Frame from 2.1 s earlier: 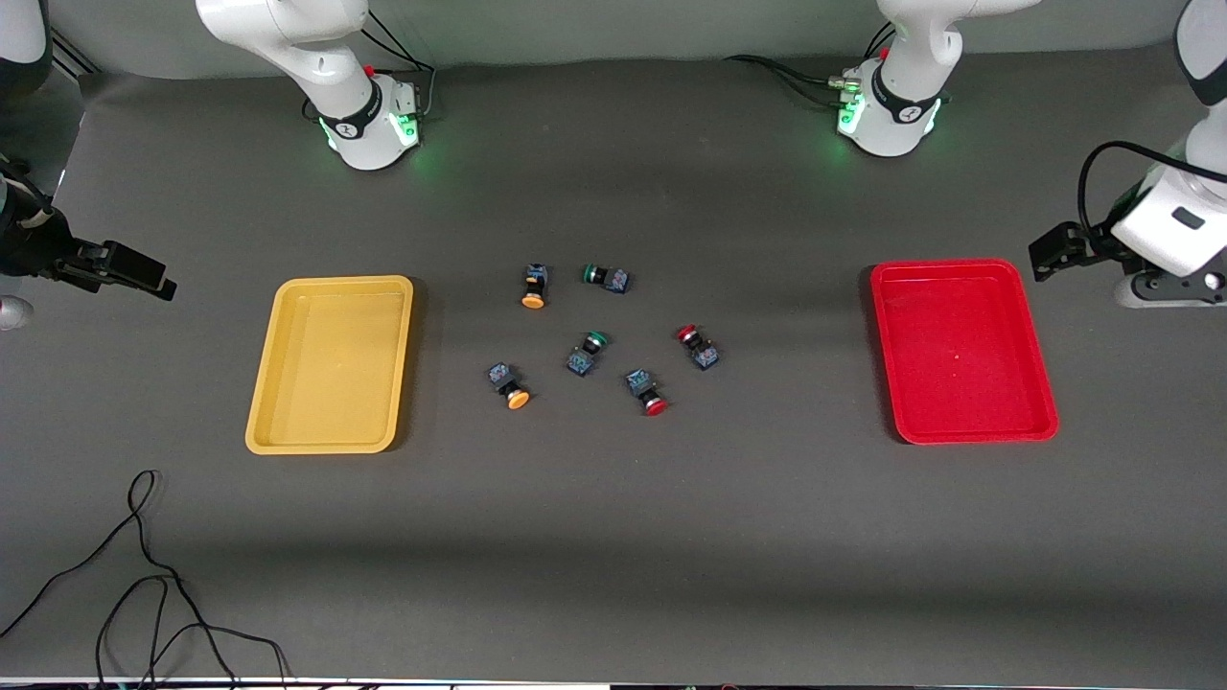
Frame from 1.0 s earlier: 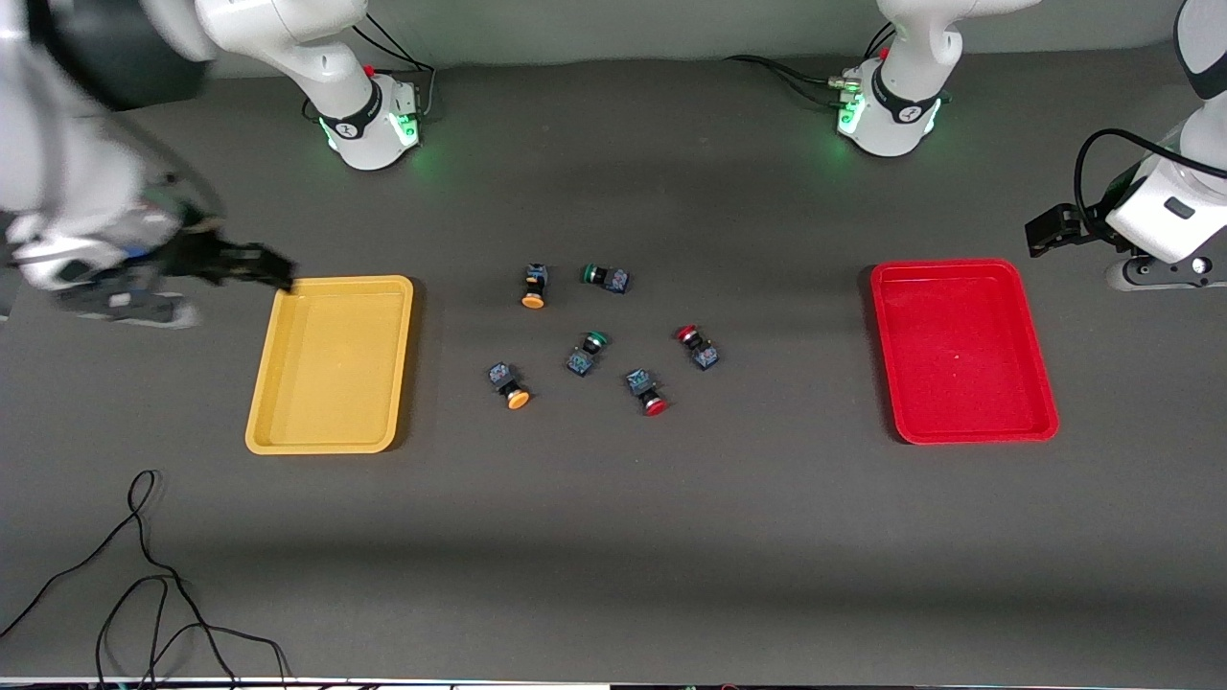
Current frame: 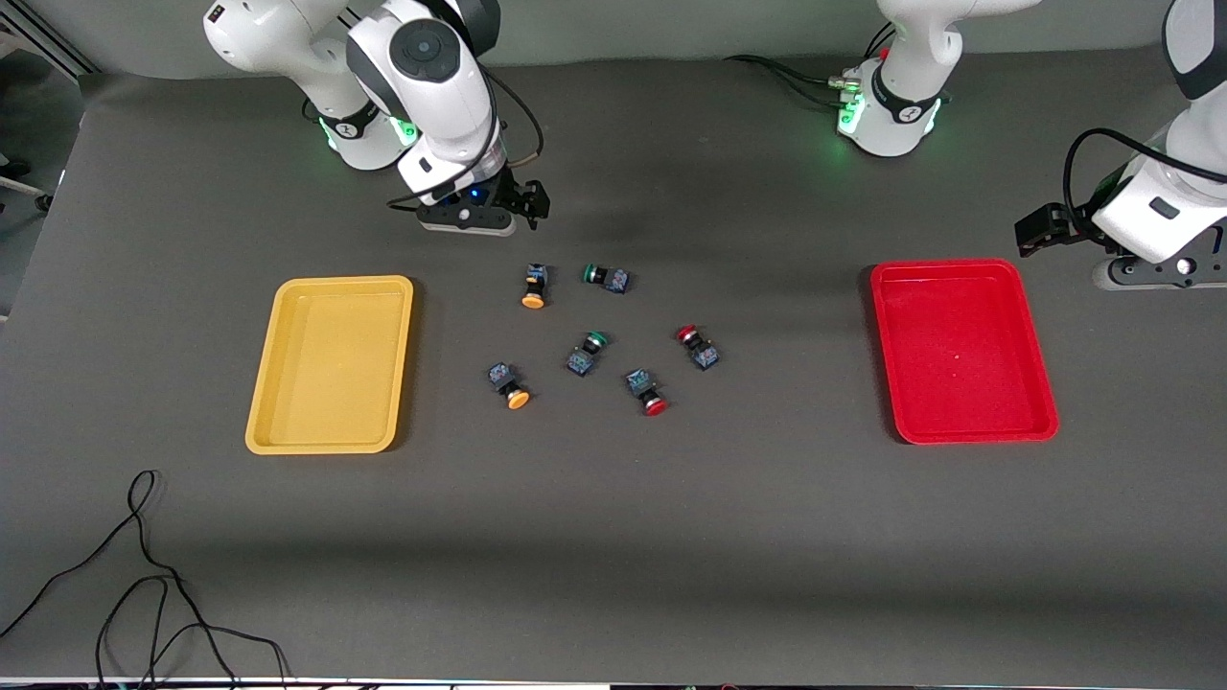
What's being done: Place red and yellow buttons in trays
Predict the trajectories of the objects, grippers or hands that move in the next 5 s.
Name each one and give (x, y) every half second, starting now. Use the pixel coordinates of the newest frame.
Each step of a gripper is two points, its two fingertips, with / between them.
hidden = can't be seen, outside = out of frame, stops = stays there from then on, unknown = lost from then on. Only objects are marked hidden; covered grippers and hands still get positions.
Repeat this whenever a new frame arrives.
yellow push button: (535, 286) (535, 286) (535, 286) (535, 285) (494, 275) (284, 336) (281, 345) (303, 356) (307, 366) stops
red push button: (698, 347) (698, 347) (698, 347) (698, 347) (698, 347) (698, 347) (698, 347) hidden hidden hidden (845, 327)
robot's left gripper: (1025, 250)/(1104, 247) (1025, 250)/(1104, 247) (1024, 252)/(1102, 249) (1022, 254)/(1100, 251) (1008, 256)/(1083, 254) (895, 280)/(960, 277) (724, 311)/(777, 300) (683, 347)/(729, 330) (685, 351)/(719, 337) (703, 352)/(723, 343) (857, 326)/(883, 320)
robot's right gripper: (477, 221)/(532, 226) (503, 283)/(550, 286) (513, 297)/(548, 299) (524, 298)/(541, 300) (475, 293)/(495, 293) (273, 355)/(295, 352) (276, 362)/(294, 359) (298, 369)/(315, 367) (271, 388)/(318, 381) (299, 389)/(355, 385) (437, 386)/(490, 377)

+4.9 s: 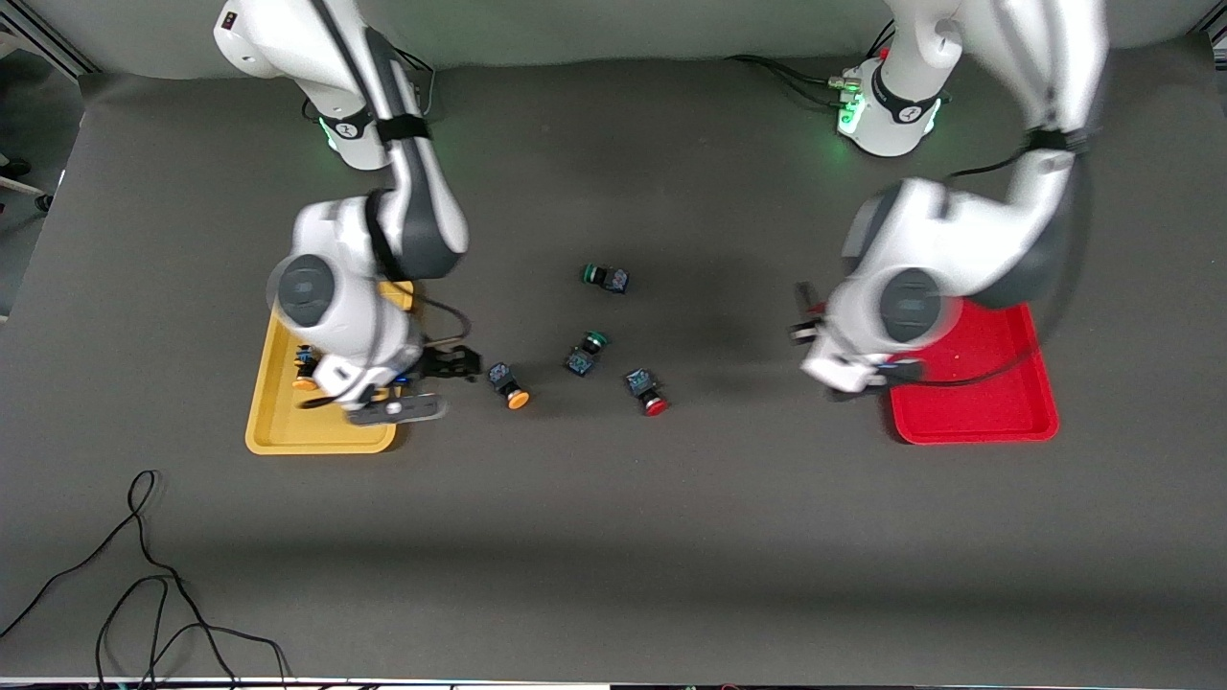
yellow push button: (508, 385) (508, 385) (508, 385) (464, 381) (360, 382) (329, 379) (357, 377) stops
red push button: (815, 324) (970, 337) (941, 332) hidden (932, 339) (932, 339) (932, 339) (932, 339) hidden (932, 339) (932, 339)
red push button: (646, 391) (646, 391) (646, 391) (646, 391) (646, 391) hidden hidden (723, 389) (855, 372) (968, 347) (998, 343)
robot's left gripper: (817, 330)/(841, 322) (957, 335)/(983, 334) (929, 329)/(954, 329) (879, 344)/(937, 340) (700, 389)/(749, 365) (627, 400)/(670, 374) (634, 398)/(657, 385) (681, 401)/(701, 391) (850, 377)/(875, 372) (967, 343)/(992, 343) (988, 344)/(1012, 346)
robot's right gripper: (414, 384)/(469, 377) (480, 393)/(529, 381) (496, 395)/(520, 390) (479, 385)/(501, 382) (344, 391)/(368, 389) (319, 384)/(339, 384) (346, 380)/(368, 380) (307, 380)/(357, 382) (236, 353)/(295, 350) (176, 330)/(241, 330) (114, 310)/(182, 309)

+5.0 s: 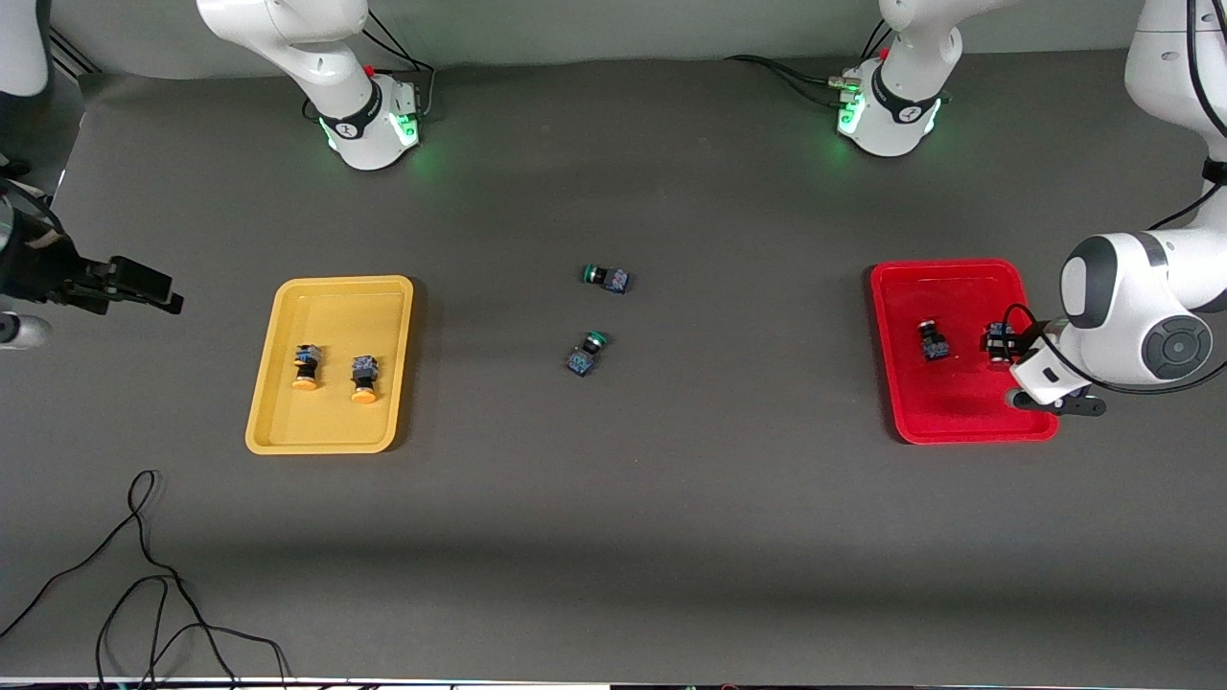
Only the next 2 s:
robot's left gripper: (987, 344)/(1013, 346) (1000, 341)/(1060, 345) (1044, 286)/(1125, 292) (1045, 271)/(1127, 274) (1053, 270)/(1137, 273)
robot's right gripper: (111, 308)/(178, 308) (96, 299)/(164, 300) (94, 296)/(164, 297) stops

